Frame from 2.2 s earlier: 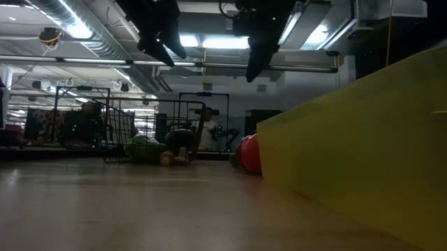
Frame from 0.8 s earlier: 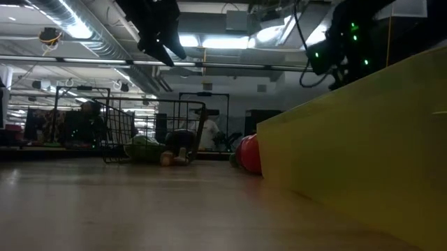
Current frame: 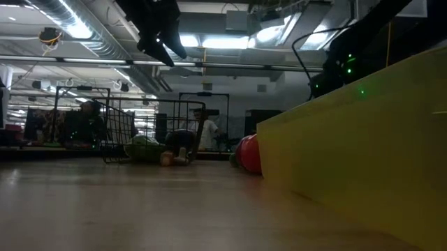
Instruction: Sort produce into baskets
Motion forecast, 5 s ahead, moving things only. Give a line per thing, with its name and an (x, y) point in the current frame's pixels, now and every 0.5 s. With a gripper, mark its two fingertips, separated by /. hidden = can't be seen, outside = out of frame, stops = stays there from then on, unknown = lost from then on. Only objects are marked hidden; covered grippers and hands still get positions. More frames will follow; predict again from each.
dark red pomegranate: hidden hidden hidden hidden hidden hidden (341, 79) (339, 94) hidden hidden hidden
robot's left gripper: (174, 66)/(185, 58) (174, 66)/(185, 58) (174, 66)/(185, 58) (174, 66)/(185, 58) (174, 66)/(185, 58) (177, 64)/(188, 55) (179, 62)/(190, 53) (180, 61)/(192, 51) (188, 53)/(196, 39) (202, 52)/(214, 26) (206, 75)/(229, 42)
robot's right gripper: (387, 146)/(384, 139) (393, 155)/(386, 147) (396, 158)/(389, 151) (393, 154)/(390, 150) (378, 137)/(383, 141) (359, 110)/(364, 120) (348, 76)/(345, 98) (354, 79)/(340, 100) (349, 99)/(336, 115) (353, 96)/(334, 117) (335, 91)/(323, 111)

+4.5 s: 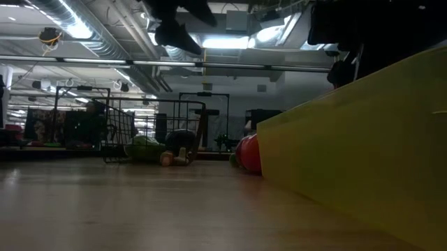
robot's left gripper: (202, 52)/(214, 26) (206, 75)/(229, 42) (206, 80)/(229, 47) (207, 79)/(228, 48) (207, 79)/(228, 48) (207, 79)/(228, 48) (206, 79)/(229, 48) (203, 82)/(224, 52) stops
robot's right gripper: (353, 96)/(334, 117) (335, 91)/(323, 111) (271, 71)/(278, 89) (262, 75)/(272, 96) (258, 74)/(271, 97) (253, 98)/(272, 117) (255, 85)/(272, 106) (247, 110)/(267, 125) (254, 122)/(271, 133) (255, 122)/(270, 134) (252, 138)/(268, 146)

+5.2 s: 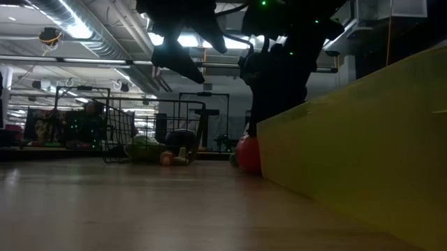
orange-red tomato: (258, 153) (254, 153) (243, 142) (245, 117) (288, 83) (345, 66) (392, 61) (423, 57) hidden hidden hidden
robot's left gripper: (204, 81)/(224, 52) (204, 81)/(224, 52) (184, 66)/(200, 35) (171, 50)/(183, 18) (171, 50)/(184, 17) (172, 50)/(184, 17) (170, 47)/(181, 12) (173, 45)/(182, 10) (183, 41)/(191, 7) (185, 48)/(192, 16) (193, 52)/(200, 23)
robot's right gripper: (252, 138)/(268, 147) (250, 138)/(262, 145) (243, 130)/(257, 139) (237, 99)/(248, 112) (264, 46)/(268, 70) (380, 12)/(351, 51) outside/(392, 36) outside/(385, 41) outside/(380, 46) outside/(379, 33) (402, 45)/(404, 55)

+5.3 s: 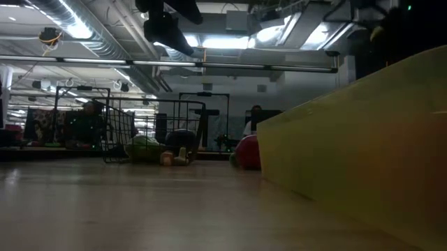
dark red pomegranate: hidden hidden hidden hidden hidden hidden hidden (307, 93) (228, 68) (189, 78) (183, 94)
robot's left gripper: (193, 53)/(200, 23) (193, 52)/(200, 24) (193, 52)/(200, 24) (194, 52)/(199, 24) (194, 52)/(199, 24) (194, 52)/(199, 24) (191, 44)/(196, 13) (184, 19)/outside (177, 2)/outside stops
robot's right gripper: (411, 91)/(445, 87) (431, 125)/outside (430, 144)/outside (444, 162)/outside outside (438, 162)/outside (375, 135)/(397, 124) (294, 86)/(317, 89) (212, 44)/(230, 61) (176, 68)/(196, 81) (175, 88)/(197, 100)

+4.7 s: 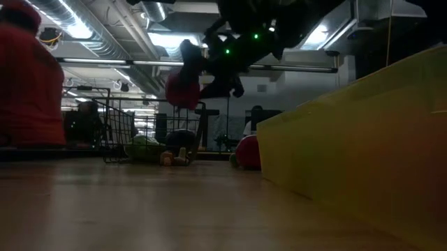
dark red pomegranate: (183, 91) (182, 97) (160, 142) (154, 144) stops
dark red apple: (253, 152) (253, 152) (253, 152) (253, 152) (253, 152) (253, 152) (253, 152) (253, 152) (257, 142) (288, 106) (329, 78)
robot's left gripper: (176, 1)/outside (176, 1)/outside (176, 1)/outside (176, 1)/outside (176, 1)/outside (176, 1)/outside (176, 1)/outside (174, 4)/outside (177, 9)/outside (186, 25)/outside (186, 34)/(185, 3)
robot's right gripper: (176, 83)/(197, 94) (174, 88)/(198, 100) (175, 80)/(198, 93) (229, 52)/(244, 62) (244, 85)/(253, 94) (245, 122)/(253, 125) (249, 146)/(257, 141) (253, 162)/(258, 155) (258, 157)/(261, 151) (288, 108)/(282, 108) (364, 85)/(333, 89)

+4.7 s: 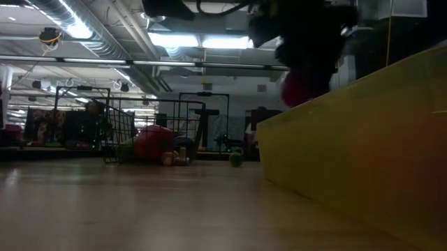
dark red apple: (305, 89) (345, 71) (369, 59) (371, 58) (374, 58) hidden hidden hidden hidden hidden hidden
robot's left gripper: (195, 17)/outside (181, 38)/(178, 9) (155, 38)/(144, 10) (138, 35)/(122, 11) (121, 26)/(101, 4) (106, 28)/(83, 5) (117, 47)/(96, 29) (119, 47)/(99, 32) (121, 53)/(105, 36) (121, 54)/(105, 36) (121, 57)/(105, 40)
robot's right gripper: (316, 97)/(302, 98) (387, 77)/(344, 84) (406, 67)/(352, 79) (409, 65)/(354, 79) (428, 60)/(352, 80) (352, 27)/(315, 49) (271, 40)/(264, 53) (232, 90)/(239, 99) (229, 127)/(238, 130) (230, 153)/(238, 151) (232, 164)/(240, 160)

